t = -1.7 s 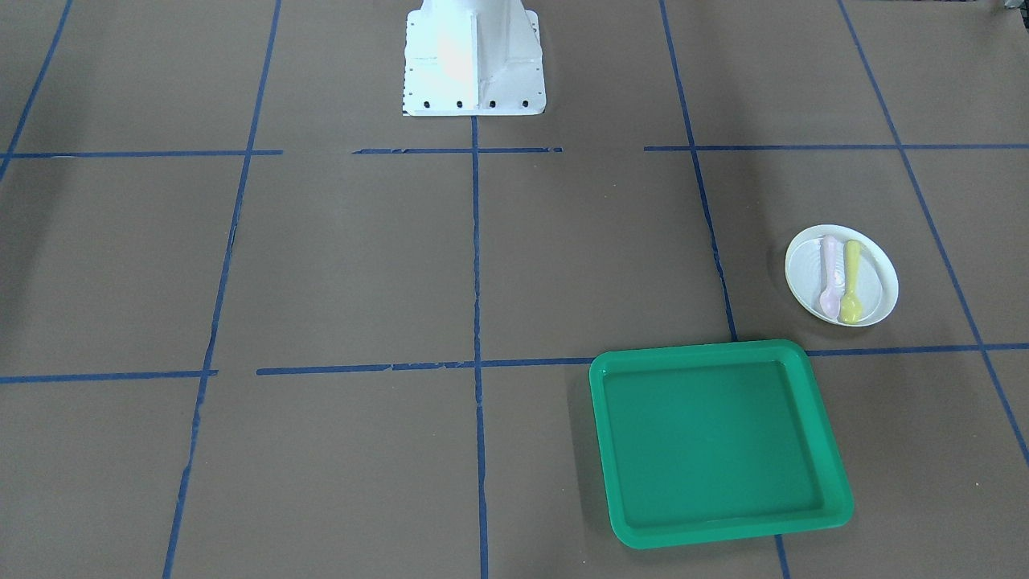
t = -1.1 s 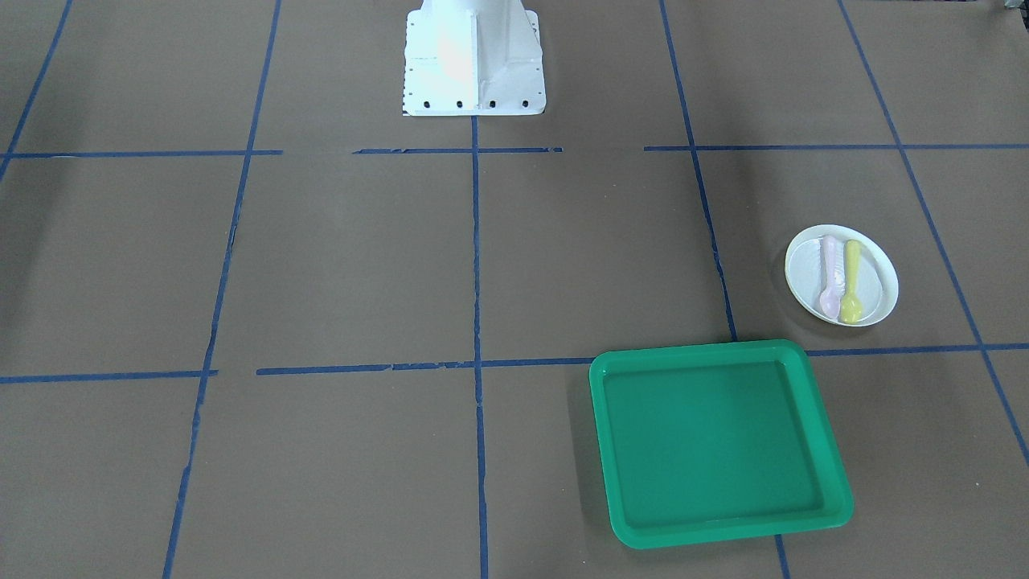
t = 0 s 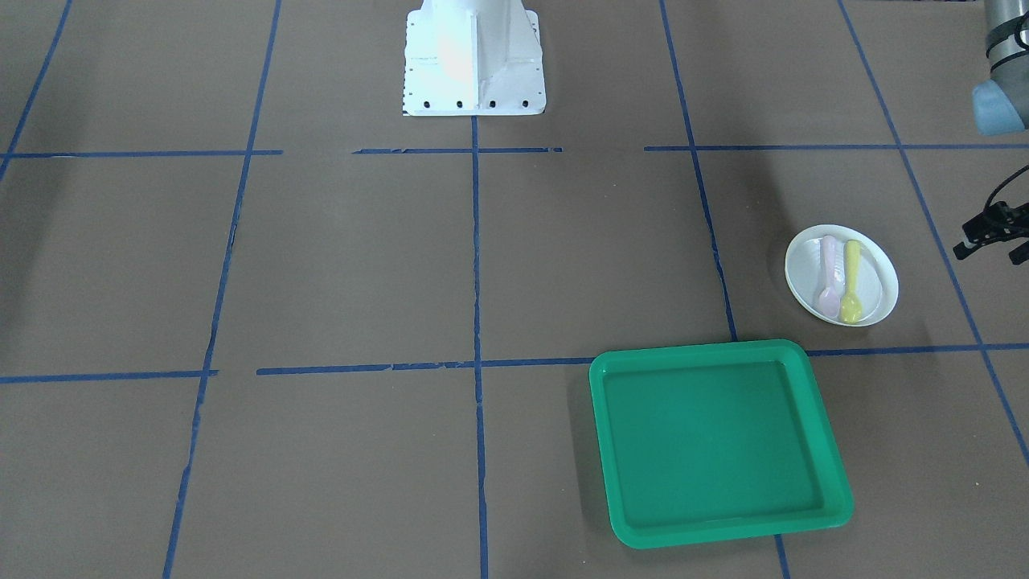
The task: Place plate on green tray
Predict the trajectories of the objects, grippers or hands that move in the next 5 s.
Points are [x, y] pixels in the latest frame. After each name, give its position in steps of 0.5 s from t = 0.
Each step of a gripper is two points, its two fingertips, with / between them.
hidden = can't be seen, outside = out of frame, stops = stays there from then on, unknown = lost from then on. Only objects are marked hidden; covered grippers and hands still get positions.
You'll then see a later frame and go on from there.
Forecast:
white plate: [841, 275] [841, 275] [841, 275] [840, 276] [840, 279] [833, 262] [821, 275] [806, 317] [791, 359] [744, 410] [718, 437]
pink spoon: [830, 278] [830, 278] [830, 278] [829, 279] [827, 282] [819, 266] [807, 282] [794, 327] [780, 373] [736, 424] [711, 451]
yellow spoon: [851, 283] [851, 283] [851, 283] [850, 284] [849, 286] [843, 268] [832, 280] [818, 321] [805, 362] [758, 408] [731, 433]
black robot gripper: [958, 254]/[1014, 261] [925, 267]/[974, 274] [892, 280]/[934, 287] [876, 288]/[906, 294] [882, 288]/[893, 293] [879, 266]/[884, 271] [868, 271]/[872, 277] [852, 304]/[857, 310] [837, 336]/[842, 344] [786, 377]/[792, 384] [756, 400]/[763, 407]

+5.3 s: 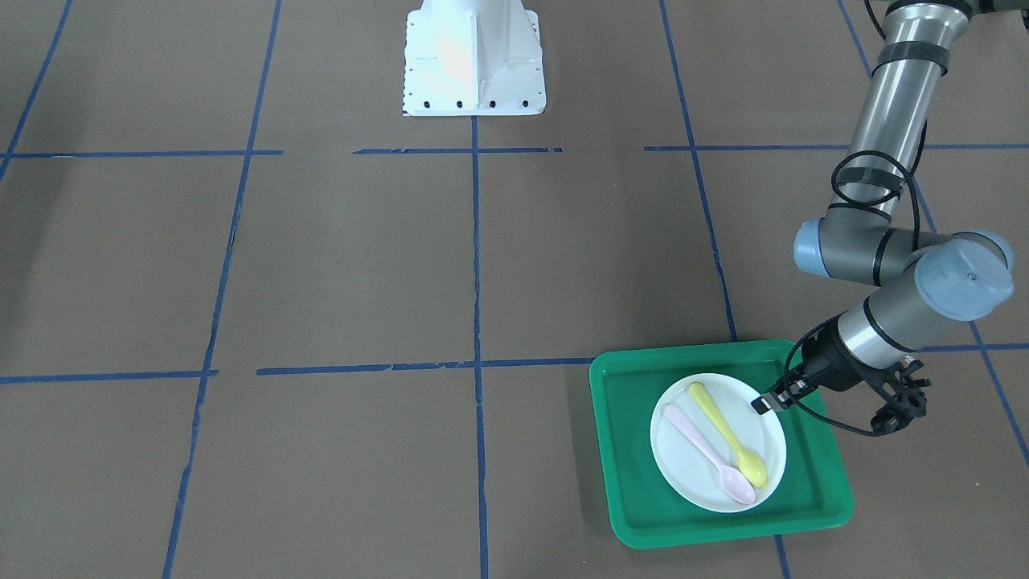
black robot gripper: [754, 404]/[762, 412] [763, 389]/[771, 397] [772, 374]/[780, 382] [793, 353]/[810, 362] [889, 293]/[968, 302] outside outside outside outside outside outside

